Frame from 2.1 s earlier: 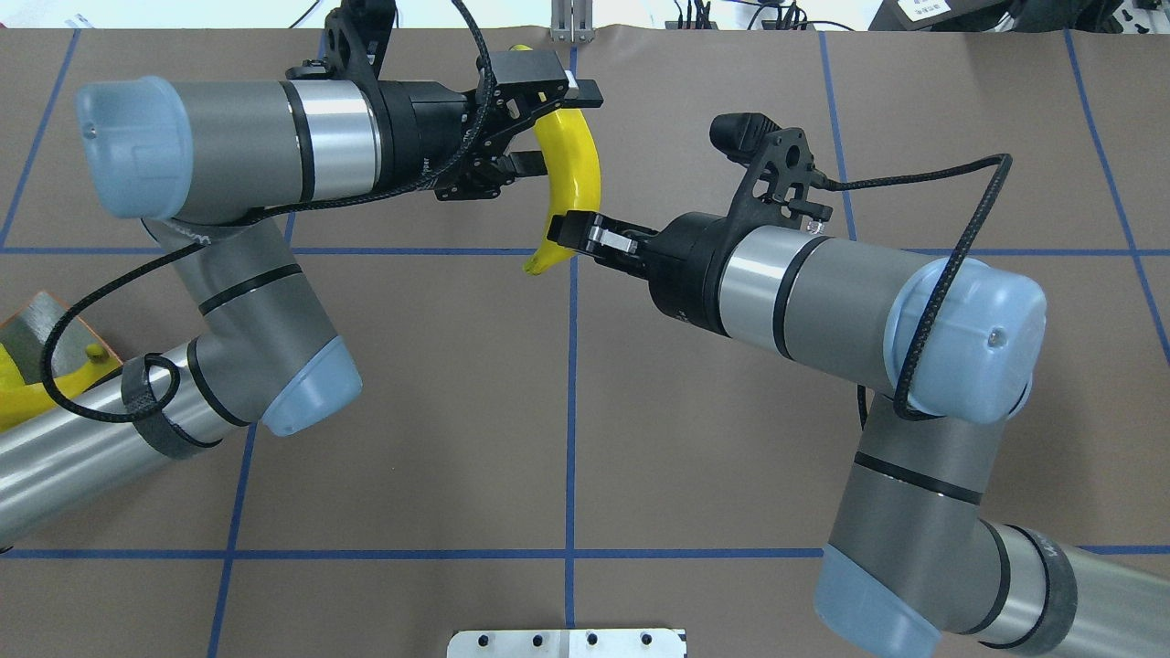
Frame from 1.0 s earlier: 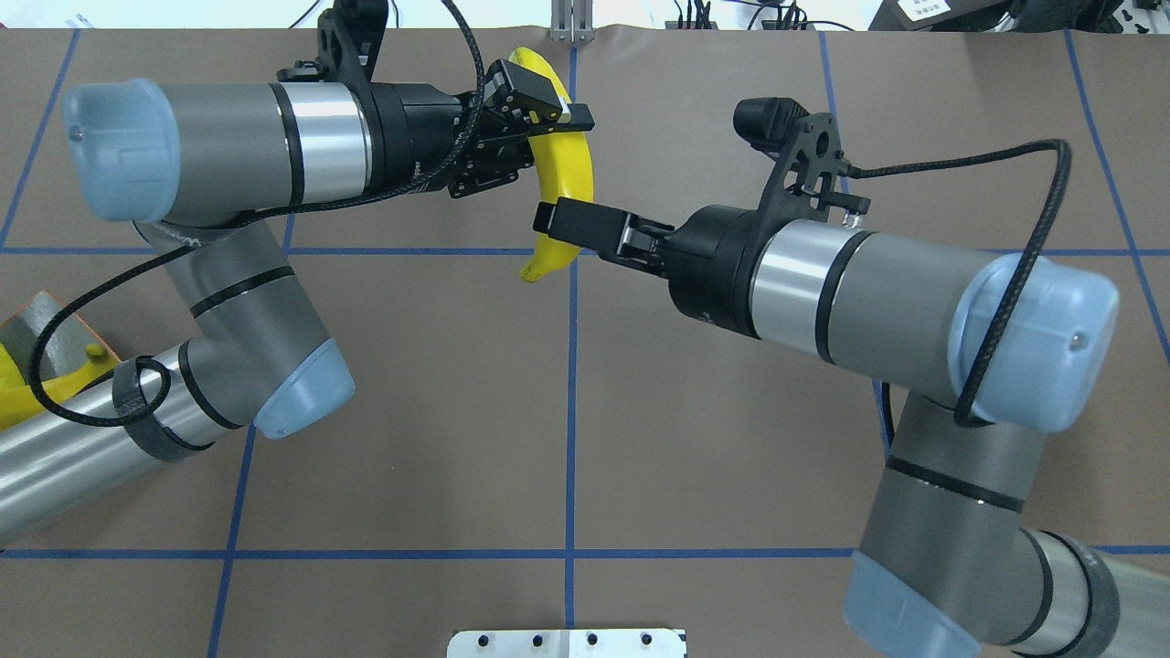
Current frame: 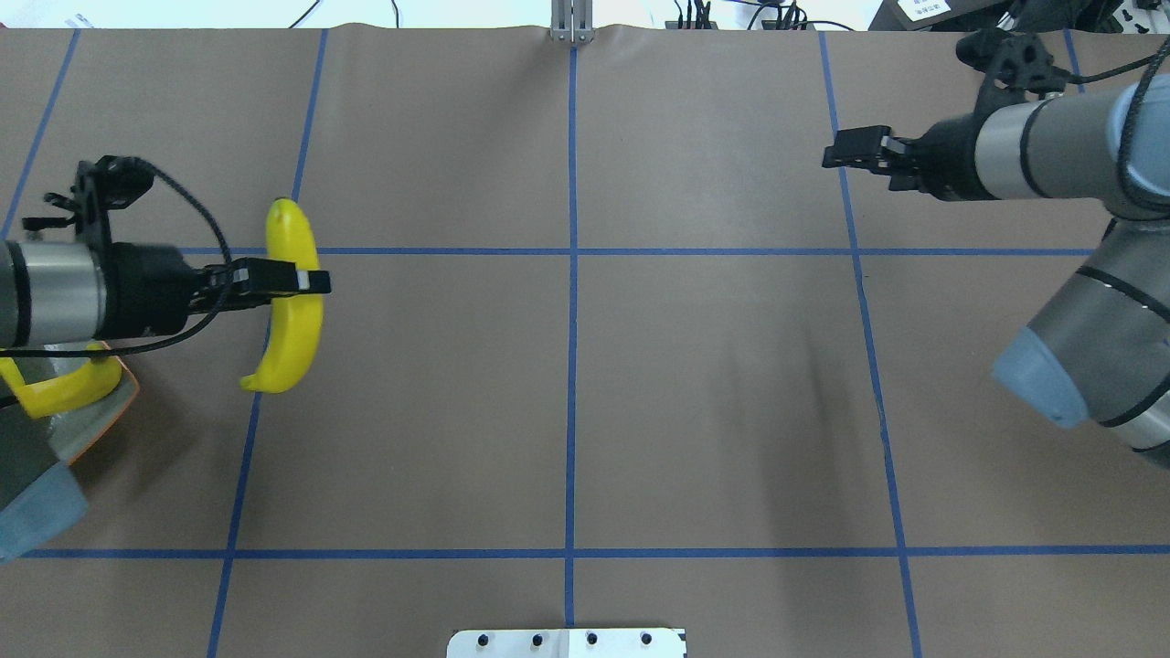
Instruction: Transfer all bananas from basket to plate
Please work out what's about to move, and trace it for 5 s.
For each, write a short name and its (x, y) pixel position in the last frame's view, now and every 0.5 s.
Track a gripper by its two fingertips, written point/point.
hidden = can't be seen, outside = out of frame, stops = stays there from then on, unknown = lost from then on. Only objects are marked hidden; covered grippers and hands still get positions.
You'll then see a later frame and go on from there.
yellow banana: (292, 298) (147, 353) (51, 364) (35, 384) (46, 420) (49, 430) stops
robot's left gripper: (317, 285)/(334, 280) (171, 345)/(190, 350) (59, 360)/(81, 374) (22, 368)/(48, 386) (13, 355)/(68, 393) (44, 341)/(99, 383) (100, 315)/(149, 358) (119, 305)/(167, 349) stops
robot's right gripper: (828, 160)/(889, 181) (953, 169)/(1016, 180) (1023, 167)/(1087, 172) (1032, 167)/(1096, 172) (1033, 165)/(1097, 170) (1055, 159)/(1120, 163) (1151, 178)/outside outside outside outside outside

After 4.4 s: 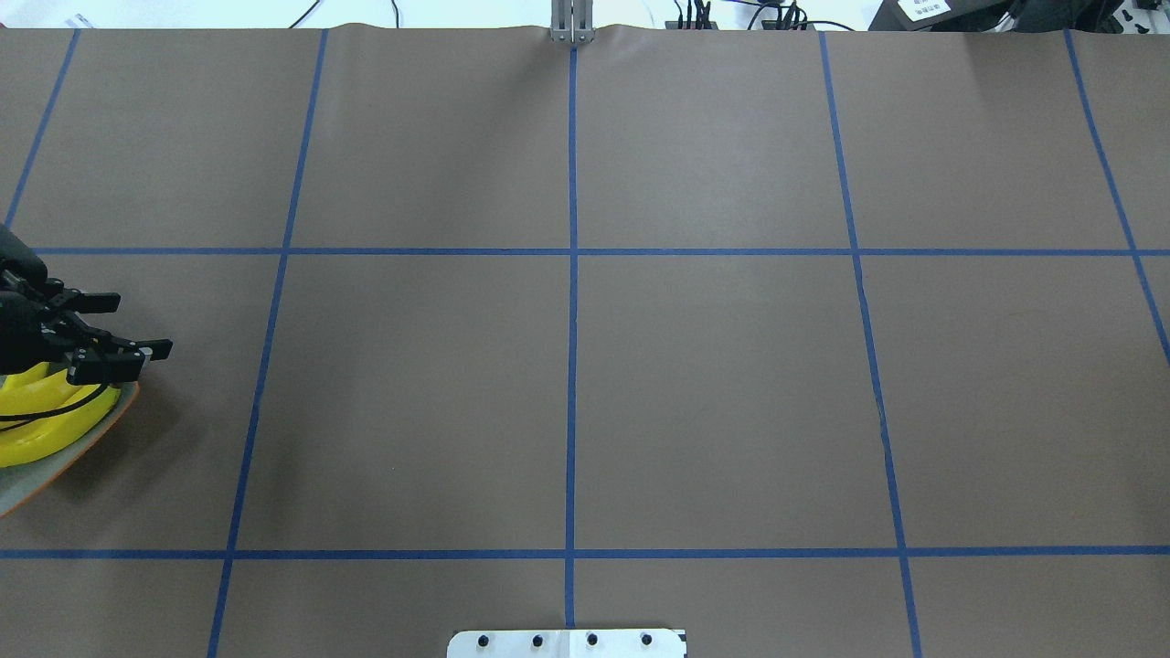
yellow banana: hidden hidden hidden hidden hidden hidden hidden (974, 129) (818, 144) (721, 190) (644, 223)
robot's left gripper: (120, 303)/(168, 347) (119, 304)/(168, 347) (119, 304)/(167, 347) (120, 305)/(168, 348) (125, 304)/(173, 346) (188, 273)/(237, 302) (328, 223)/(374, 229) (471, 219)/(520, 206) (521, 233)/(572, 221) (527, 238)/(579, 227) (532, 249)/(583, 239)
robot's right gripper: outside outside outside outside outside outside outside (981, 51)/(1005, 68) (833, 68)/(858, 87) (736, 118)/(764, 137) (648, 157)/(678, 176)

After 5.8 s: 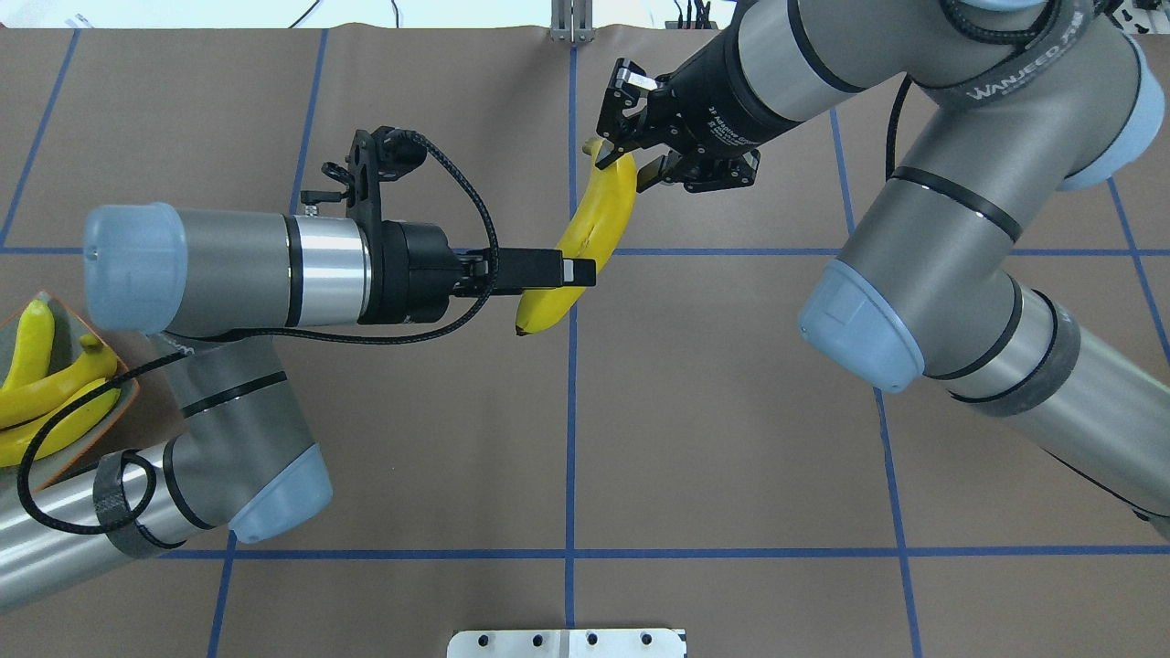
yellow banana: (587, 239) (573, 249) (559, 259) (461, 266) (326, 285) (177, 323) (57, 347) (28, 351) (27, 342) (35, 341) (45, 343)
robot's left gripper: (545, 278)/(595, 274) (571, 302)/(605, 303) (569, 315)/(590, 316) (468, 327)/(485, 332) (317, 340)/(332, 353) (156, 375)/(164, 401) (9, 390)/(8, 422) outside outside outside outside
robot's right gripper: (602, 163)/(634, 183) (598, 164)/(630, 183) (604, 115)/(682, 163) (729, 76)/(802, 123) (889, 79)/(963, 108) (952, 86)/(1028, 105) (1043, 104)/(1123, 109) (1108, 115)/outside stops

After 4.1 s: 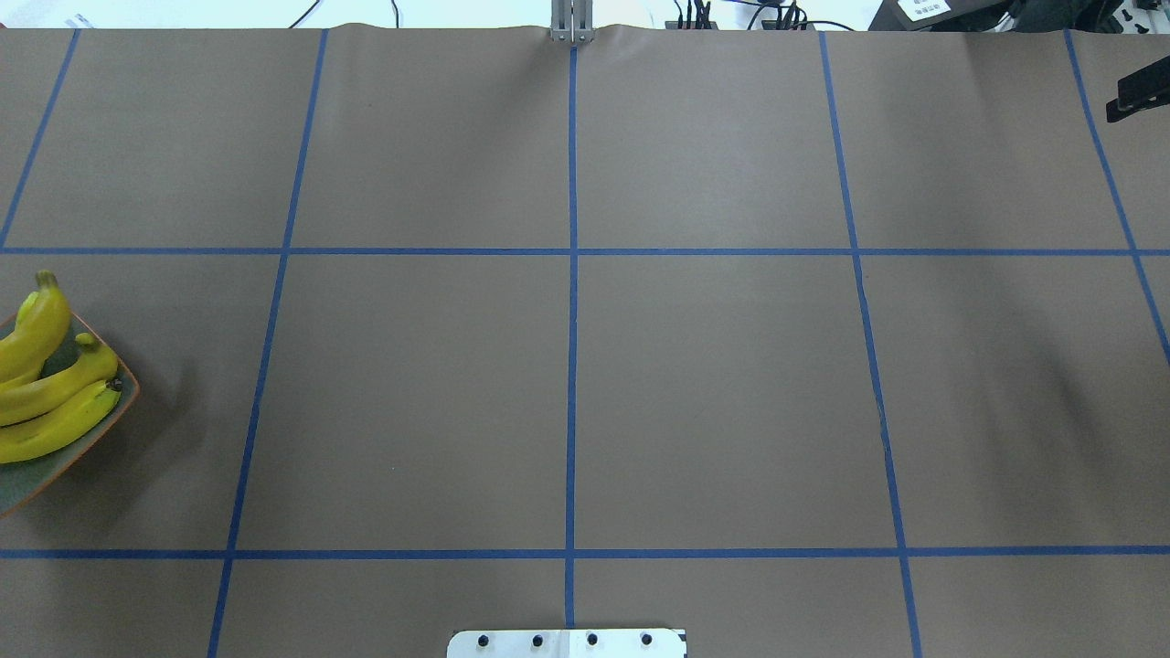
robot's right gripper: (1111, 115)/outside (1111, 114)/outside (1111, 114)/outside (1114, 114)/outside (1124, 124)/outside outside outside outside outside outside outside

